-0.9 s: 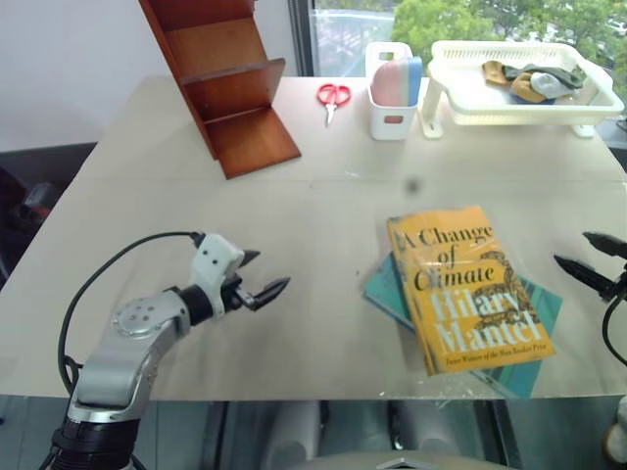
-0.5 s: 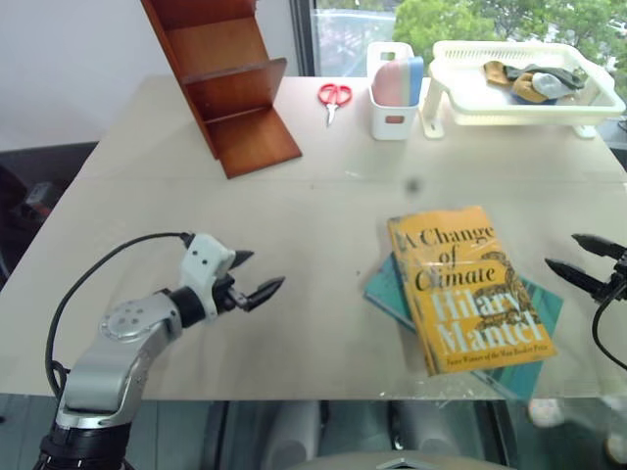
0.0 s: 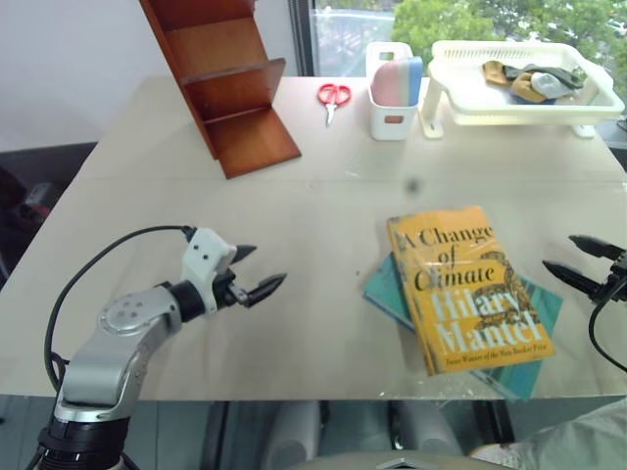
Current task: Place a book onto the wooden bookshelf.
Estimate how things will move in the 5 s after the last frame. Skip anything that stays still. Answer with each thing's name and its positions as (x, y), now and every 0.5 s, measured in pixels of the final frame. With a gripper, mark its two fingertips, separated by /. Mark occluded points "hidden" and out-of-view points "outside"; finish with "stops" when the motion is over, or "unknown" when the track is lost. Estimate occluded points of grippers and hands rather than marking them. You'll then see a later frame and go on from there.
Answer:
yellow paperback book: (462, 285) (462, 285) (433, 278) (404, 271) (377, 264) (359, 263) (336, 260) (325, 259) (330, 259) (335, 258) (333, 244)
teal book: (465, 303) (465, 303) (435, 294) (404, 286) (386, 278) stops
left gripper: (257, 247)/(287, 273) (269, 223)/(286, 264) (254, 230)/(262, 277) (238, 236)/(237, 290) (232, 240)/(229, 295) (230, 242)/(228, 296) (220, 252)/(219, 303) (238, 251)/(248, 275) (276, 240)/(276, 255) (300, 233)/(295, 246) (298, 224)/(296, 233)
right gripper: (568, 237)/(542, 260) (582, 248)/(555, 274) (533, 256)/(518, 290) (485, 265)/(482, 306) (445, 258)/(448, 303) (417, 244)/(423, 290) (387, 227)/(393, 273) (383, 223)/(388, 271) (430, 220)/(427, 276) (501, 233)/(503, 290) (519, 233)/(523, 290)

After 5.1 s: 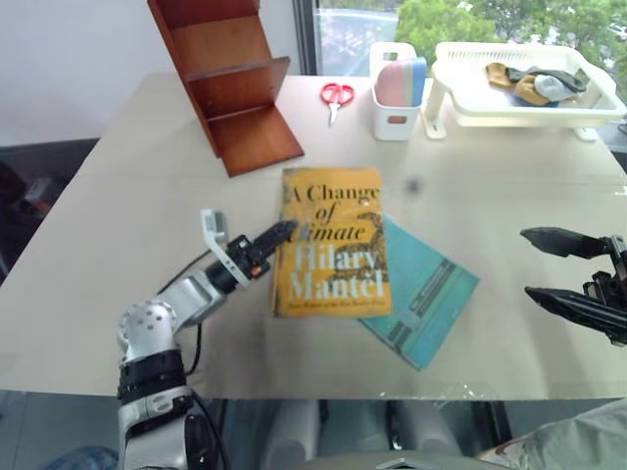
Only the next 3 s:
yellow paperback book: (332, 241) (349, 116) (340, 5) hidden hidden hidden (288, 21)
left gripper: (297, 222)/(295, 230) (321, 99)/(323, 104) (315, 0)/(321, 0) outside outside outside (269, 5)/(275, 15)
right gripper: (520, 232)/(524, 289) outside outside outside outside outside (607, 91)/(619, 140)

